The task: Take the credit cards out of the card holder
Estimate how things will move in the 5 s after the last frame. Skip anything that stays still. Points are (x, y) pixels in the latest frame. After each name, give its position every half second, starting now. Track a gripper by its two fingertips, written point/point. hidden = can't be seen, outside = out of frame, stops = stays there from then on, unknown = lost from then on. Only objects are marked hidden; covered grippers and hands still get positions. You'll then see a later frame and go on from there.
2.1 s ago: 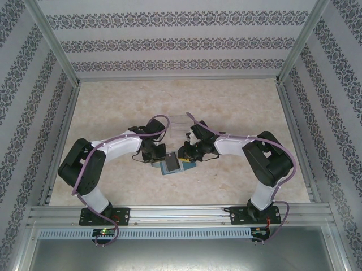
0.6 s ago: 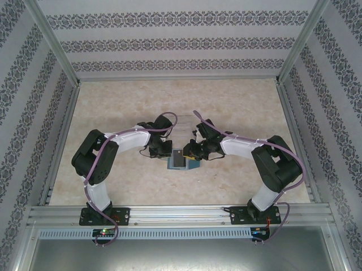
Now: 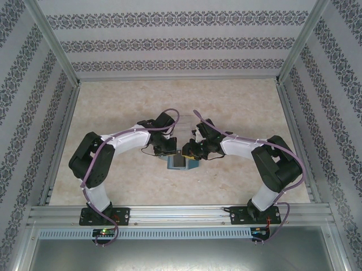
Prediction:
black credit card: (179, 159) (179, 159) (179, 159) (180, 159) (180, 159) (181, 159) (181, 159) (181, 159) (181, 159) (185, 159) (189, 159)
robot's right gripper: (182, 154)/(186, 156) (182, 156)/(185, 158) (182, 157)/(185, 159) (181, 157)/(184, 159) (182, 158)/(186, 159) (184, 157)/(187, 159) (186, 156)/(190, 157) (185, 157)/(188, 159) (184, 158)/(186, 159) (185, 158)/(186, 158) (192, 155)/(192, 155)

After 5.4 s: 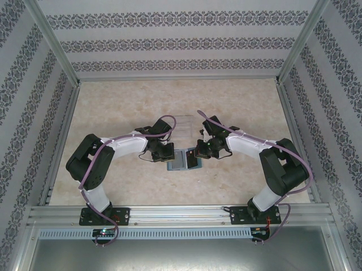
black credit card: (192, 159) (190, 159) (189, 159) (188, 145) (187, 130) (183, 124) (182, 125) (183, 130) stops
robot's left gripper: (172, 159)/(172, 159) (172, 159)/(173, 159) (173, 160)/(174, 159) (172, 155)/(174, 154) (164, 154)/(166, 154) (160, 155)/(162, 154) (158, 154)/(160, 154) stops
robot's right gripper: (196, 156)/(197, 156) (189, 157)/(192, 157) (191, 157)/(191, 157) (191, 148)/(192, 148) (190, 131)/(190, 130) (186, 123)/(186, 122) (184, 123)/(184, 123) (185, 129)/(185, 129) (183, 132)/(183, 130) (183, 129)/(182, 127) (182, 125)/(182, 122)

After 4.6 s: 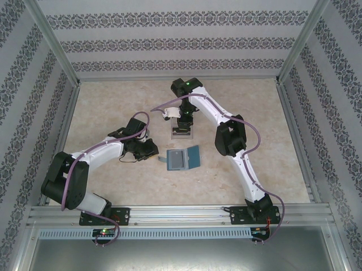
robot's left gripper: (155, 154)/(157, 153) (155, 154)/(157, 153) (155, 154)/(157, 153) (156, 154)/(158, 153) (161, 149)/(162, 148) (168, 153)/(169, 153) (168, 157)/(168, 157) stops
robot's right gripper: (183, 129)/(183, 127) (181, 125)/(181, 121) (181, 126)/(181, 122) (181, 122)/(182, 117) (180, 130)/(184, 127) (182, 148)/(186, 148) (174, 150)/(177, 151) (171, 156)/(175, 157) (172, 158)/(178, 159) (175, 158)/(182, 159) (179, 158)/(188, 158)

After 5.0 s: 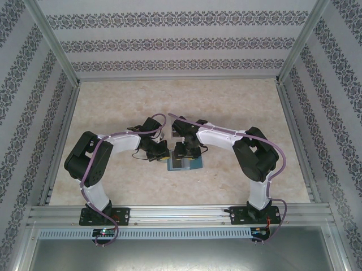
robot's left gripper: (169, 158)/(169, 158) (169, 158)/(169, 158) (169, 158)/(169, 158) (169, 158)/(169, 158) (169, 158)/(169, 158) (169, 155)/(170, 155) (174, 152)/(175, 152) (177, 156)/(177, 156) stops
robot's right gripper: (179, 158)/(188, 158) (184, 157)/(193, 157) (187, 157)/(188, 156) (190, 156)/(191, 156) (196, 158)/(199, 158) (200, 160)/(204, 160) (205, 158)/(209, 158) (195, 155)/(199, 155) (181, 155)/(183, 156) stops

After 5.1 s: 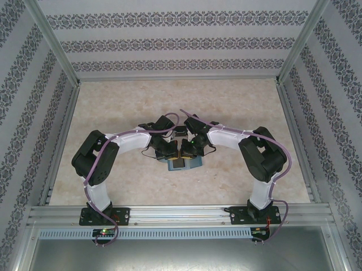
black credit card: (178, 159) (180, 159) (180, 159) (181, 159) (182, 159) (182, 159) (181, 159) (183, 158) (188, 158) stops
robot's right gripper: (182, 157)/(184, 157) (181, 157)/(185, 158) (182, 156)/(186, 157) (183, 157)/(187, 158) (185, 156)/(189, 157) (185, 157)/(189, 158) (184, 157)/(187, 158) (187, 155)/(187, 156) (194, 154)/(194, 154) (193, 153)/(193, 154) (190, 155)/(192, 155)

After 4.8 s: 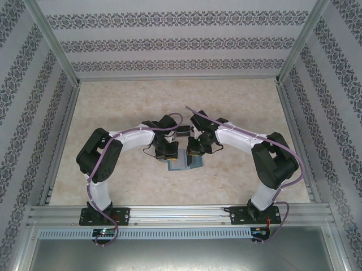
black credit card: (190, 158) (191, 157) (191, 155) (188, 146) (188, 134) (185, 131) (183, 128) (182, 129) stops
robot's left gripper: (175, 159)/(175, 159) (175, 159)/(175, 159) (173, 156)/(173, 156) (164, 156)/(165, 156) (161, 158)/(161, 158) (160, 155)/(160, 155) stops
robot's right gripper: (190, 154)/(191, 154) (191, 155)/(191, 155) (192, 152)/(193, 152) (189, 145)/(190, 145) (188, 134)/(188, 134) (185, 125)/(185, 124) (185, 124)/(185, 123) (184, 130)/(184, 129) (182, 129)/(182, 128) (183, 125)/(183, 123) (180, 126)/(181, 124)

